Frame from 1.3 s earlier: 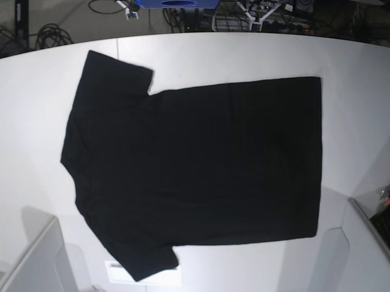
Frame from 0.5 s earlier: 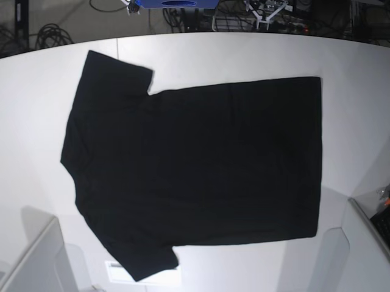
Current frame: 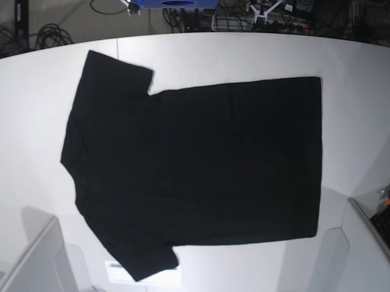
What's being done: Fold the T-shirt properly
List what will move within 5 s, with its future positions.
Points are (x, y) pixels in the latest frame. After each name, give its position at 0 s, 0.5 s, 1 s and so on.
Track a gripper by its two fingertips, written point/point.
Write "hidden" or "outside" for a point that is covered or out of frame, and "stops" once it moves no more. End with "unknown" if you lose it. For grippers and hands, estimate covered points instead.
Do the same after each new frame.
robot's left gripper: (255, 3)/(255, 3) outside outside (312, 18)/(312, 18) (330, 49)/(325, 49) (340, 66)/(314, 68) (334, 62)/(312, 66) (337, 60)/(320, 69) (333, 73)/(319, 85) (320, 83)/(315, 87) (318, 87)/(317, 87)
robot's right gripper: outside outside outside (91, 15)/(91, 15) (86, 56)/(85, 56) (81, 89)/(65, 76) (89, 85)/(77, 74) (98, 81)/(90, 73) (94, 74)/(94, 73) stops

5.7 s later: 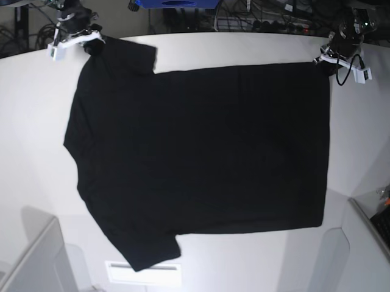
black T-shirt: (193, 151) (192, 142) (195, 137) (195, 139) (196, 142) (197, 147) (197, 154) (196, 160) (197, 164) (199, 168) (199, 168)
robot's left gripper: (325, 74)/(325, 74) (325, 65)/(325, 65) (333, 64)/(332, 64) (329, 71)/(328, 71) (331, 83)/(331, 83) (328, 99)/(328, 99) (334, 107)/(334, 108) (335, 115)/(335, 115) (337, 123)/(337, 124) (348, 130)/(348, 131) (349, 135)/(348, 135)
robot's right gripper: (93, 56)/(92, 56) (94, 46)/(93, 45) (98, 56)/(98, 56) (106, 79)/(105, 79) (108, 107)/(107, 106) (106, 124)/(105, 124) (102, 138)/(102, 137) (102, 153)/(102, 152) (104, 163)/(104, 162) (99, 164)/(98, 163) (100, 165)/(99, 164)

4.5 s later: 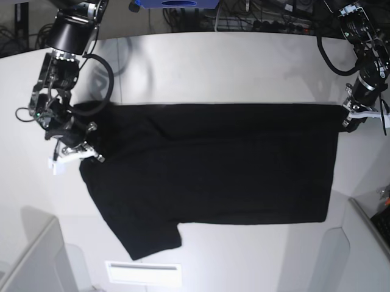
black T-shirt: (199, 168) (199, 168) (199, 168) (199, 168) (199, 168) (199, 168) (199, 168) (199, 168) (199, 155) (199, 143) (197, 126)
robot's left gripper: (348, 130)/(348, 131) (349, 135)/(348, 135) (354, 134)/(348, 142) (375, 109)/(366, 125) (363, 84)/(353, 99) (364, 90)/(354, 105) (355, 100)/(345, 116) (337, 120)/(327, 135) (322, 126)/(322, 127) (329, 97)/(327, 98) (329, 79)/(328, 79)
robot's right gripper: (99, 164)/(98, 163) (100, 165)/(99, 164) (99, 171)/(93, 164) (85, 155)/(78, 147) (76, 108)/(72, 94) (76, 120)/(73, 106) (82, 125)/(78, 111) (82, 126)/(78, 112) (77, 117)/(77, 116) (72, 96)/(72, 94) (72, 73)/(71, 72)

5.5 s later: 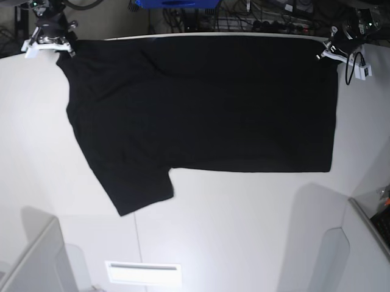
robot's left gripper: (326, 65)/(325, 66) (326, 62)/(325, 63) (335, 65)/(319, 72) (374, 90)/(359, 101) (367, 123)/(367, 123) (371, 116)/(371, 116) (374, 117)/(374, 117) (374, 116)/(374, 117) (374, 141)/(373, 141) (364, 156)/(341, 167) (344, 164)/(320, 173)
robot's right gripper: (64, 58)/(63, 57) (63, 58)/(63, 57) (59, 71)/(53, 62) (33, 102)/(27, 92) (70, 172)/(62, 164) (94, 199)/(83, 193) (112, 204)/(97, 199) (120, 200)/(105, 196) (112, 196)/(112, 196) stops

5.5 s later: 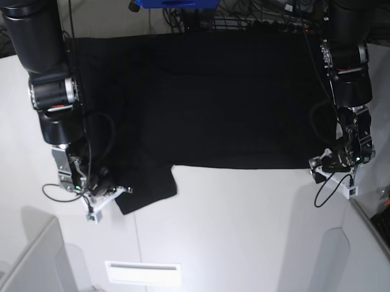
black T-shirt: (195, 106) (195, 106) (195, 107) (195, 107) (194, 105) (194, 102) (194, 98) (195, 88) (195, 83) (196, 80) (196, 77)
robot's left gripper: (335, 168)/(312, 176) (321, 171)/(320, 172) (316, 172)/(315, 172) (320, 169)/(319, 169) (319, 159)/(318, 159) (323, 143)/(322, 143) (323, 134)/(322, 134) (330, 120)/(329, 120) (326, 110)/(325, 110) (331, 111)/(330, 111) (338, 102)/(337, 102)
robot's right gripper: (113, 196)/(113, 196) (112, 197)/(112, 197) (107, 199)/(106, 199) (104, 200)/(103, 200) (96, 183)/(95, 182) (93, 170)/(93, 170) (84, 159)/(84, 159) (82, 146)/(82, 145) (70, 129)/(69, 129) (64, 112)/(63, 112) (70, 104)/(69, 104)

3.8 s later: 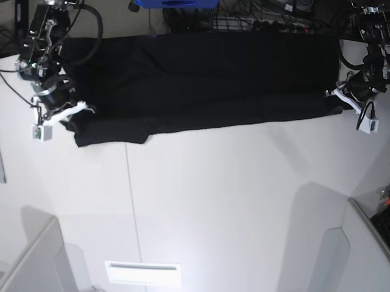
black T-shirt: (195, 84) (195, 81) (196, 78) (196, 75) (197, 75) (197, 75) (197, 75) (197, 75) (198, 89) (199, 103) (199, 111)
robot's left gripper: (329, 113)/(328, 113) (329, 112)/(328, 112) (339, 107)/(338, 107) (337, 95)/(336, 95) (335, 84)/(334, 84) (334, 80)/(333, 80) (347, 82)/(327, 81) (335, 74)/(335, 74) (319, 72)/(319, 72) (318, 103)/(317, 103) (324, 125)/(324, 125)
robot's right gripper: (74, 135)/(74, 135) (66, 119)/(65, 119) (66, 104)/(65, 104) (59, 98)/(59, 98) (63, 85)/(63, 85) (64, 79)/(64, 79) (71, 76)/(62, 71) (81, 88)/(80, 88) (90, 95)/(90, 95) (86, 116)/(86, 116) (83, 119)/(83, 119)

